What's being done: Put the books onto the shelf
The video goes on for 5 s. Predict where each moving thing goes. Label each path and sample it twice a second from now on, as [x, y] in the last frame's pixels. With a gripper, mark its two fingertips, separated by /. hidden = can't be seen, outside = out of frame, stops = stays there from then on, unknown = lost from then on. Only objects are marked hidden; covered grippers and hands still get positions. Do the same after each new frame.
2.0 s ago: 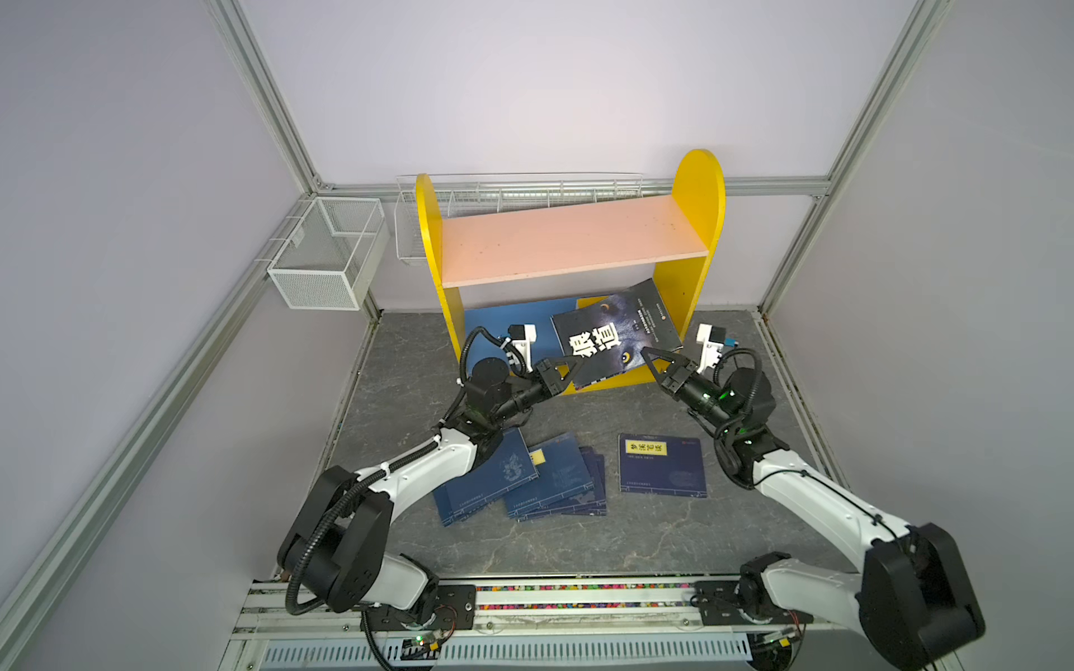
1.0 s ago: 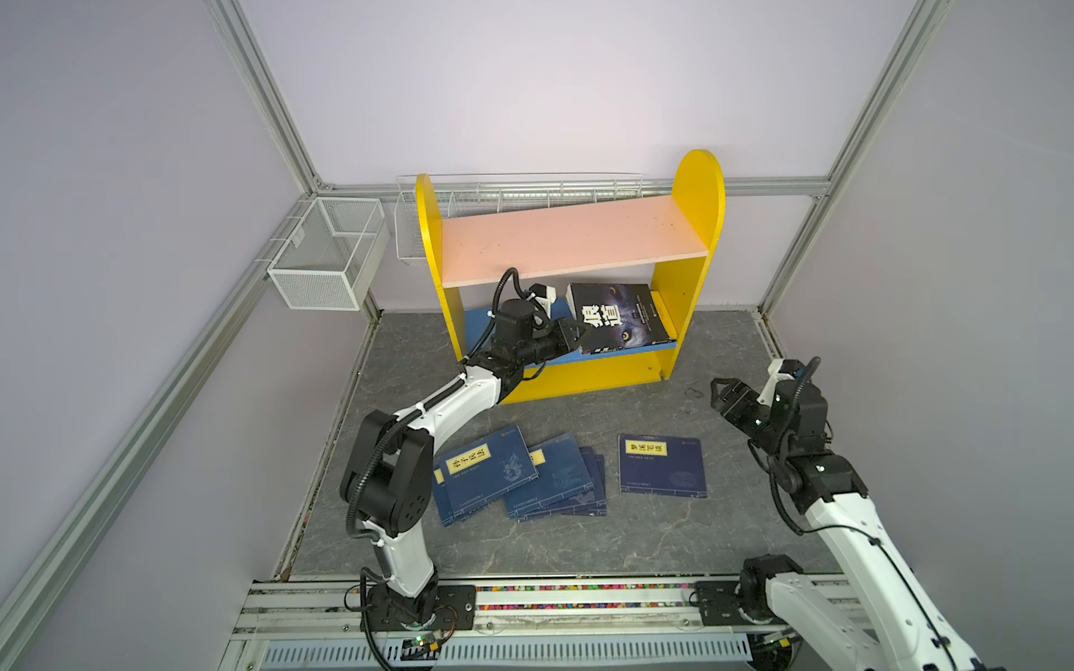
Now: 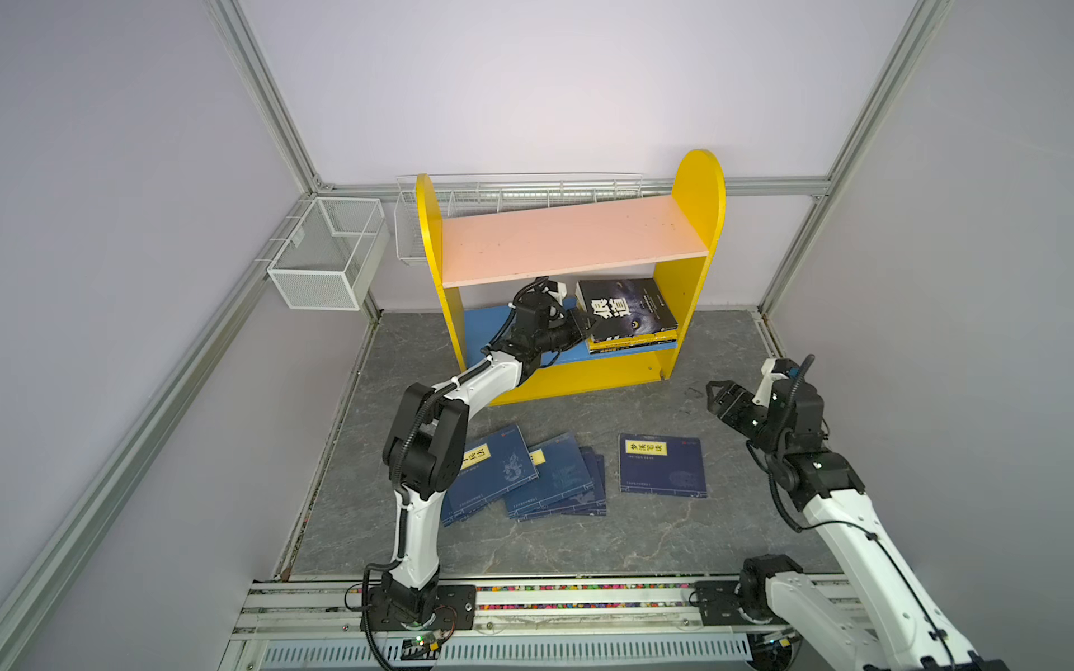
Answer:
robot's left gripper: [599, 321]/[602, 319] [600, 324]/[603, 322] [598, 327]/[604, 322] [582, 326]/[605, 310] [575, 330]/[593, 320] [585, 319]/[593, 315] [594, 318]/[602, 314] [600, 313]/[608, 309] [576, 317]/[578, 316] stops
robot's right gripper: [709, 384]/[734, 400] [709, 385]/[733, 401] [708, 386]/[733, 402] [705, 386]/[729, 401] [689, 379]/[713, 389] [683, 383]/[707, 391] stops

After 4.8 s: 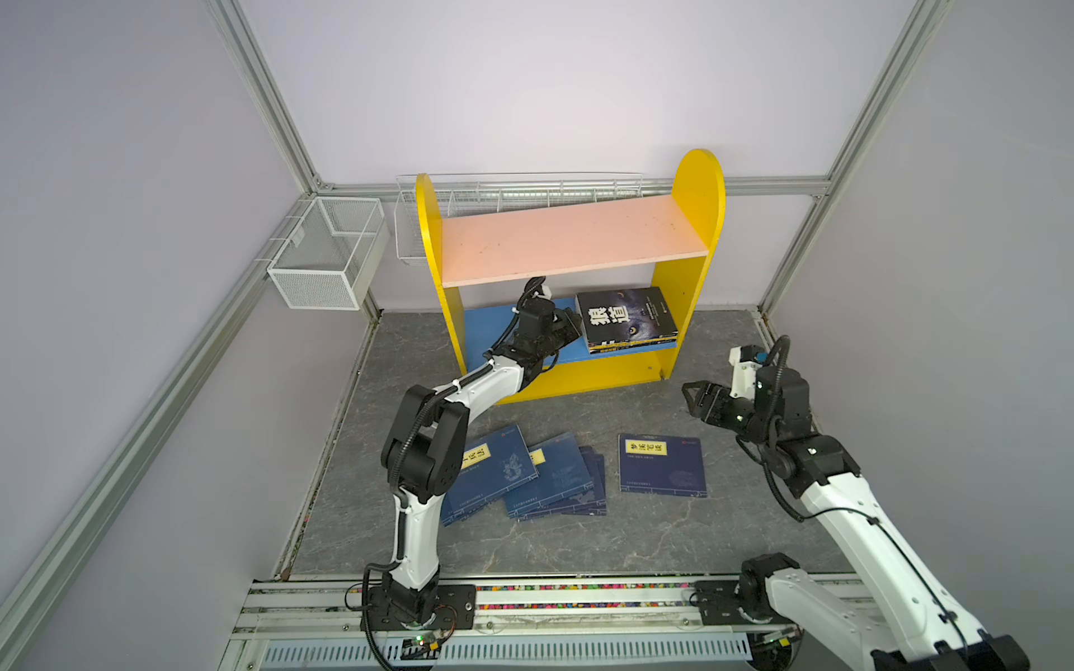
dark navy book with yellow label: [663, 465] [663, 465] [662, 464] [660, 463] [657, 460] [644, 446] stops
robot's left gripper: [581, 318]/[583, 318] [582, 319]/[584, 318] [590, 360]/[592, 360] [641, 415]/[643, 417] [639, 432]/[641, 434] [630, 439]/[632, 441] [630, 440]/[632, 441] [632, 443]/[634, 444] [636, 445]/[637, 446] [602, 415]/[604, 416] [614, 427]/[616, 428]
robot's right gripper: [684, 387]/[709, 394] [694, 391]/[724, 401] [702, 463]/[733, 488] [689, 482]/[721, 505] [675, 467]/[701, 489] [671, 412]/[695, 431] [667, 457]/[689, 477] [650, 436]/[668, 456] [647, 411]/[664, 429] [657, 444]/[680, 460] [652, 448]/[674, 463]

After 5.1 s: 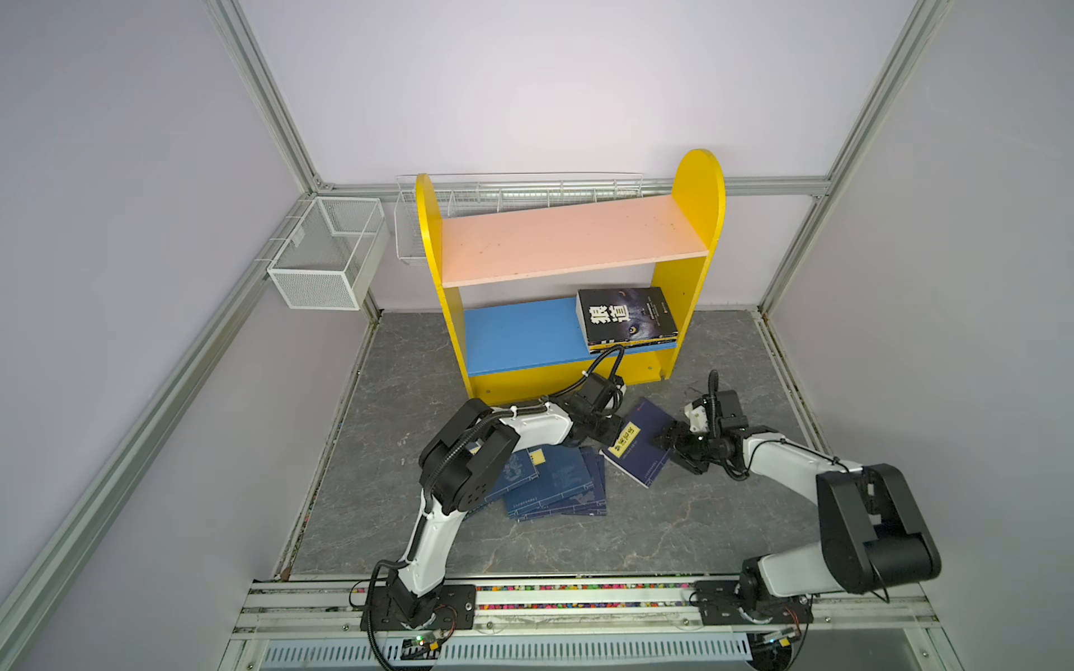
dark navy book with yellow label: [643, 440] [641, 431] [638, 418] [646, 414] [665, 386] [648, 329] [613, 322] [608, 344] [603, 366] [598, 383] [590, 381]
robot's left gripper: [616, 429]/[618, 430] [614, 428]/[616, 428] [613, 426]/[615, 427] [623, 436]/[624, 437] [599, 383]/[608, 385] [596, 370]/[616, 371] [608, 368]/[624, 370] [608, 356]/[610, 356] [579, 386]/[582, 387] [571, 412]/[573, 414] [549, 389]/[567, 399]
robot's right gripper: [649, 442]/[670, 458] [648, 427]/[666, 443] [642, 414]/[656, 425] [642, 426]/[644, 427] [667, 394]/[669, 395] [644, 338]/[645, 339] [612, 332]/[613, 333] [614, 336]/[617, 337] [654, 354]/[670, 357] [638, 380]/[644, 379] [634, 380]/[635, 379]

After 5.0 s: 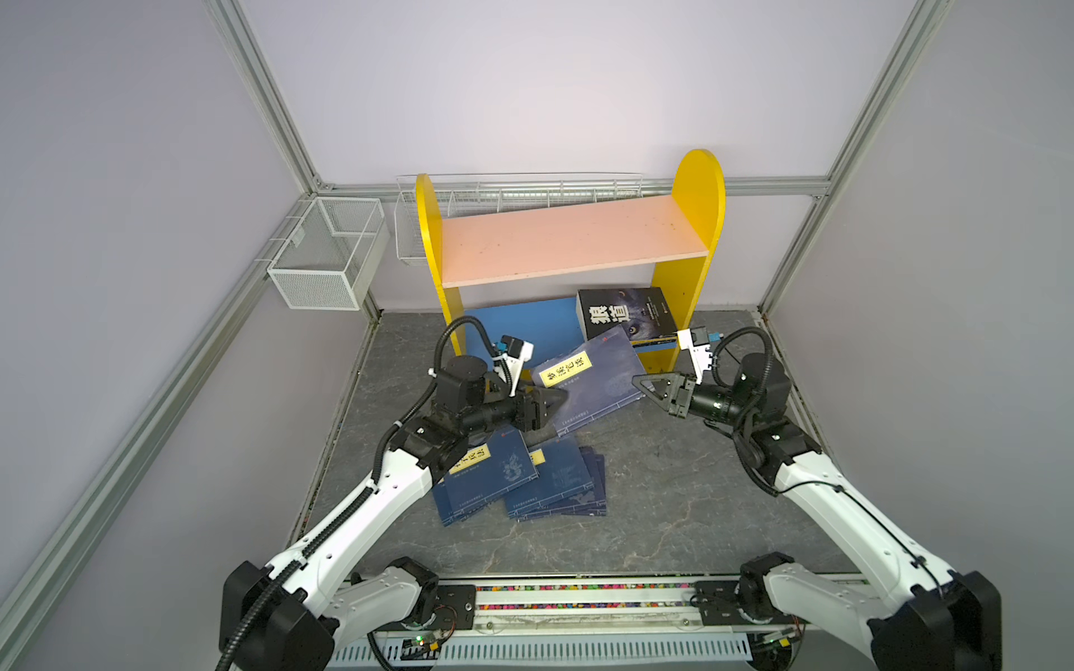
dark navy book with yellow label: [589, 381] [566, 346] [527, 328] [516, 333] [505, 337] stops
robot's left gripper: [541, 386]/[564, 395] [432, 412]/[464, 387] [404, 437]/[432, 406] [406, 439]/[434, 408] [409, 439]/[437, 408] [413, 436]/[441, 406] [418, 435]/[446, 405] [423, 434]/[451, 405] [424, 438]/[452, 409] [419, 468]/[447, 437] [439, 485]/[461, 465]
robot's right gripper: [633, 379]/[634, 379] [598, 349]/[600, 350] [546, 327]/[548, 328] [530, 330]/[532, 331] [525, 338]/[535, 343] [516, 329]/[544, 336] [522, 344]/[550, 345] [531, 360]/[550, 361] [528, 356]/[548, 355] [529, 402]/[554, 388] [521, 468]/[539, 450]

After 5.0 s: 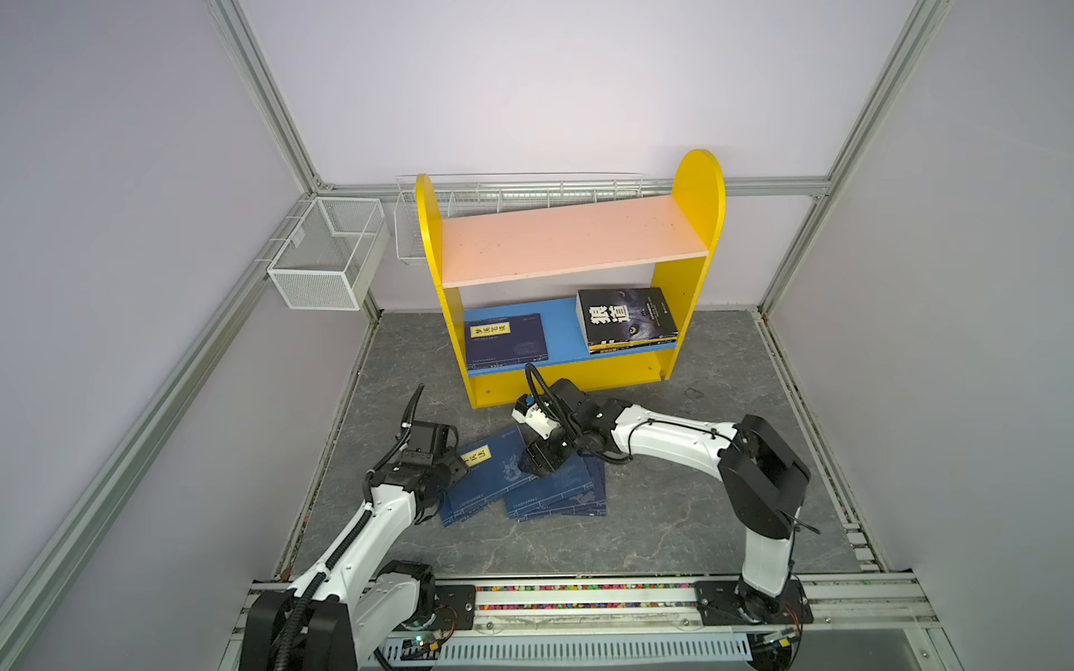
blue book with yellow label: [487, 473] [504, 460] [524, 452] [537, 441] [555, 394] [555, 378] [552, 366] [548, 355] [541, 339] [519, 333] [506, 332]
robot's left gripper: [439, 485]/[461, 465] [463, 465]/[477, 454] [488, 456]/[500, 450] [494, 453]/[512, 443] [502, 416]/[523, 404] [527, 403]/[529, 402] [528, 389]/[529, 389] [526, 383]/[527, 383] [477, 404]/[491, 387] [420, 473]/[437, 444] [424, 476]/[441, 447]
robot's right gripper: [521, 468]/[539, 450] [529, 459]/[543, 449] [546, 450]/[560, 444] [559, 436]/[561, 435] [585, 393]/[586, 393] [583, 385]/[584, 385] [591, 377]/[600, 379] [589, 367]/[591, 368] [580, 353]/[581, 354] [545, 337]/[546, 337] [538, 335]/[540, 337]

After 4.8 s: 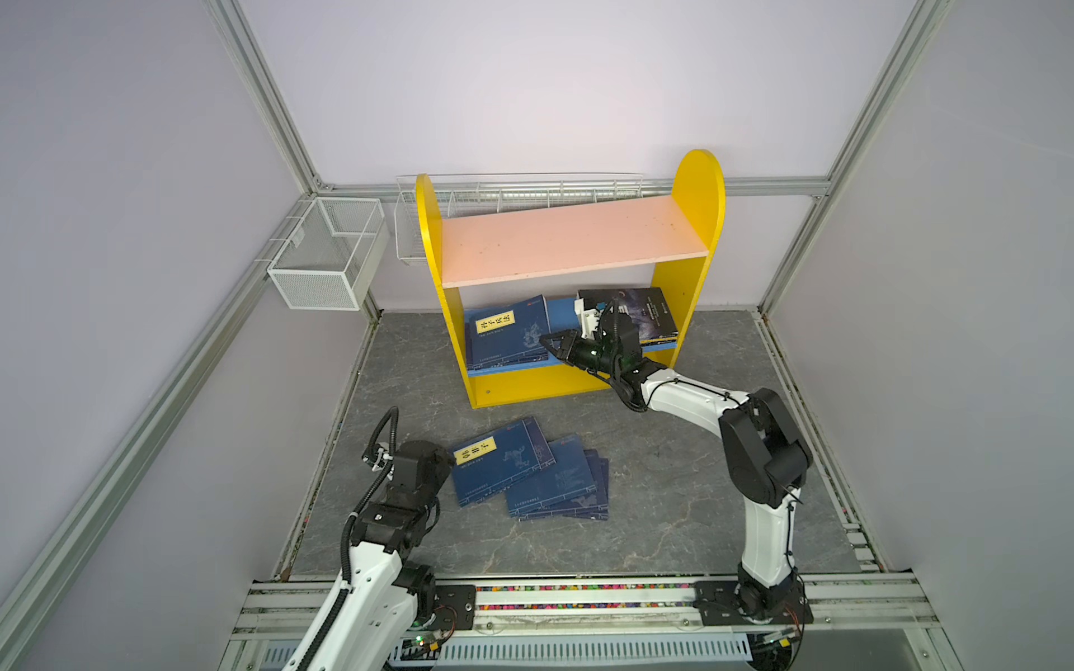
robot's left gripper: [422, 477]/[440, 448] [424, 476]/[442, 447] [424, 476]/[442, 447] [425, 475]/[443, 446] [425, 474]/[443, 445] [426, 474]/[444, 445] [426, 474]/[444, 445] [426, 474]/[444, 445] [427, 477]/[447, 449] [442, 484]/[467, 463] [463, 479]/[486, 463]
robot's right gripper: [540, 338]/[542, 340] [533, 336]/[535, 338] [533, 337]/[534, 339] [533, 338]/[535, 340] [531, 338]/[537, 342] [527, 341]/[546, 344] [527, 344]/[549, 344] [525, 344]/[546, 344] [544, 359]/[569, 354] [527, 465]/[545, 448] [527, 469]/[543, 453]

